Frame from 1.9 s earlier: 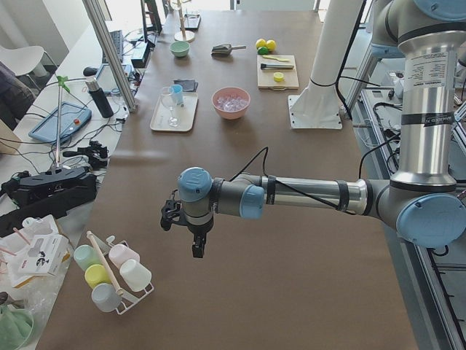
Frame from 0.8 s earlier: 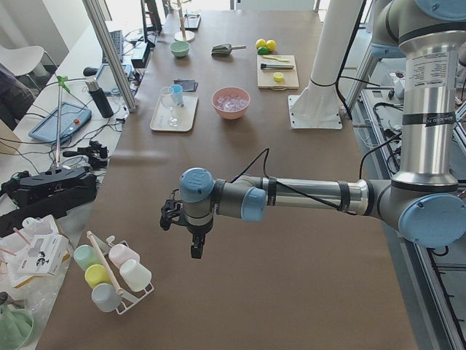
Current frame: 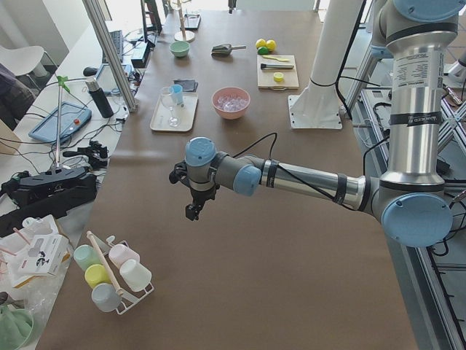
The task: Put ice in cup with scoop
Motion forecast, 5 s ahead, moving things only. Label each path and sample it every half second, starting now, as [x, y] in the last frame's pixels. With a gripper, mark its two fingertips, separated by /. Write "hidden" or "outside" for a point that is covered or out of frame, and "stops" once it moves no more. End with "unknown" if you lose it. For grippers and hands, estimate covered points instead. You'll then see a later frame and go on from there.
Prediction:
metal scoop: [225, 50] [225, 50] [225, 50] [225, 50] [225, 50] [225, 50] [227, 50] [227, 46] [224, 39] [220, 32] [221, 29]
left gripper: [191, 220]/[196, 219] [196, 197]/[201, 195] [202, 174]/[206, 172] [208, 156]/[211, 153] [215, 145]/[219, 143] [222, 135]/[226, 134] [222, 129]/[226, 128] [223, 125]/[227, 124] [225, 123]/[229, 121] [227, 120]/[231, 118] [228, 118]/[232, 115]
right gripper: [230, 14]/[231, 12] [233, 26]/[233, 24] [235, 39]/[236, 36] [237, 48]/[238, 44] [239, 49]/[239, 46] [241, 50]/[241, 47] [244, 48]/[244, 45] [243, 42]/[243, 40] [239, 33]/[238, 31] [235, 25]/[233, 23] [235, 20]/[233, 18]

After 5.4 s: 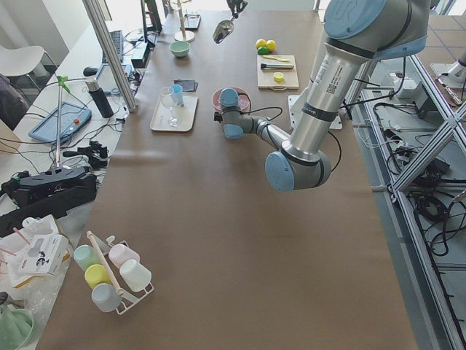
metal scoop: [224, 30] [226, 37] [227, 45] [229, 52] [230, 61] [230, 68] [231, 72] [231, 76] [232, 80] [232, 83] [231, 87]
right gripper: [237, 18]/[234, 17] [237, 24]/[234, 22] [238, 29]/[235, 28] [239, 35]/[235, 34] [238, 41]/[235, 41] [237, 48]/[234, 48] [236, 55]/[233, 55] [235, 61]/[232, 61] [235, 67]/[232, 67] [234, 70]/[231, 70] [234, 73]/[231, 73]

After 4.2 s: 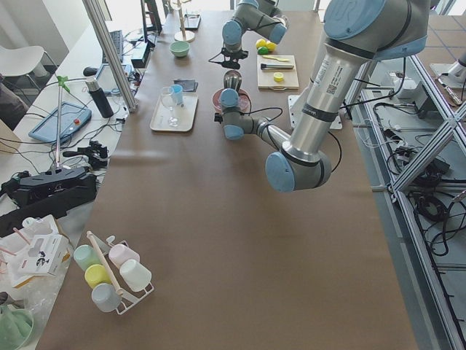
metal scoop: [232, 81] [231, 84] [231, 88] [230, 91] stops
right gripper: [234, 69]/[232, 69] [234, 71]/[231, 71] [234, 74]/[231, 74] [234, 76]/[231, 76] [234, 75]/[231, 75] [234, 75]/[231, 75] [234, 76]/[232, 76] [235, 78]/[232, 78] stops

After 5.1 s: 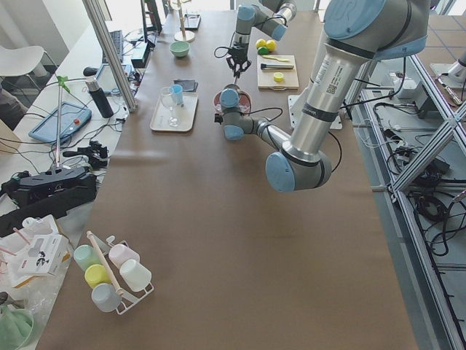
metal scoop: [230, 93] [228, 90] [225, 87] [224, 85] [224, 86] [223, 86] [218, 81] [213, 76] [202, 71] [190, 67] [188, 69]
clear ice cube: hidden hidden hidden [212, 126] [205, 126] [199, 126] [199, 126] [199, 126] [199, 126] [199, 126] hidden
left gripper: [229, 117]/[232, 114] [229, 117]/[232, 114] [229, 117]/[232, 114] [229, 117]/[232, 114] [229, 117]/[232, 114] [228, 117]/[232, 114] [226, 118]/[232, 115] [224, 120]/[231, 116] [220, 121]/[228, 118] [214, 124]/[223, 121] [207, 135]/[216, 135]
right gripper: [238, 77]/[235, 77] [236, 74]/[233, 73] [234, 71]/[230, 70] [232, 69]/[229, 68] [233, 71]/[229, 70] [232, 71]/[229, 71] [229, 67]/[226, 66] [226, 63]/[223, 61] [217, 59]/[214, 56] [208, 56]/[205, 53] [205, 58]/[202, 55]

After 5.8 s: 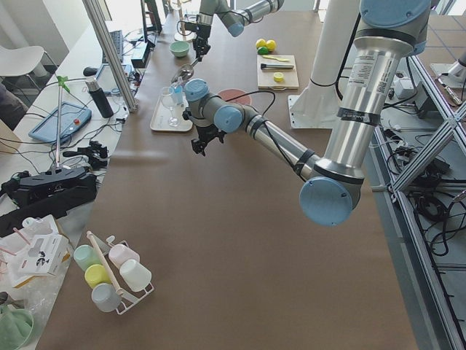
metal scoop: [184, 72] [188, 74] [187, 70] [194, 56] [204, 40] [209, 39] [215, 37] [218, 40] [219, 42] stops
left gripper: [197, 153]/[205, 155] [184, 182]/[193, 185] [176, 205]/[185, 211] [174, 204]/[182, 210] [174, 198]/[181, 205] [170, 198]/[178, 205] [165, 199]/[174, 206] [172, 208]/[180, 214] [185, 235]/[194, 239] [193, 253]/[202, 255] [194, 259]/[202, 258]
right gripper: [200, 61]/[197, 58] [203, 59]/[200, 57] [201, 55]/[198, 52] [210, 44]/[208, 41] [221, 32]/[219, 29] [225, 32]/[223, 30] [229, 33]/[228, 31] [232, 37]/[232, 34] [232, 38]/[232, 35] [233, 38]/[233, 35] [236, 34]/[236, 32]

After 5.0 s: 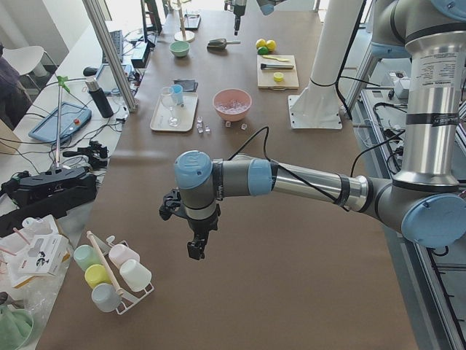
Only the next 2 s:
right gripper: [236, 36]/[236, 33] [238, 20]/[238, 18] outside outside outside

